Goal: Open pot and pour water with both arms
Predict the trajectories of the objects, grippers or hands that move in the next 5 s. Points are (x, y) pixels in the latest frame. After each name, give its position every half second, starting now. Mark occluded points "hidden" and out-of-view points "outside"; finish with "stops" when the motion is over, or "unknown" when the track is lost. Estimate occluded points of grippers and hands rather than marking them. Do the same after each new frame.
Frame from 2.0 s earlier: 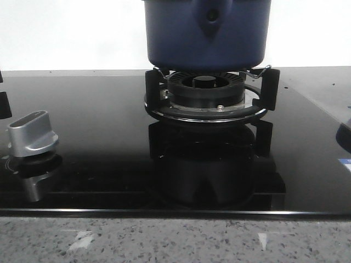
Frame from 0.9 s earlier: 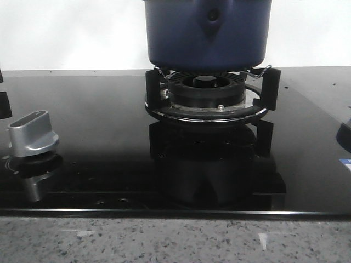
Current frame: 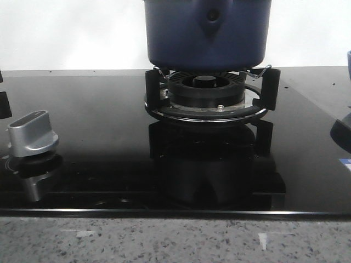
blue cup: (350, 65) (339, 11) hidden hidden hidden hidden hidden hidden hidden hidden hidden

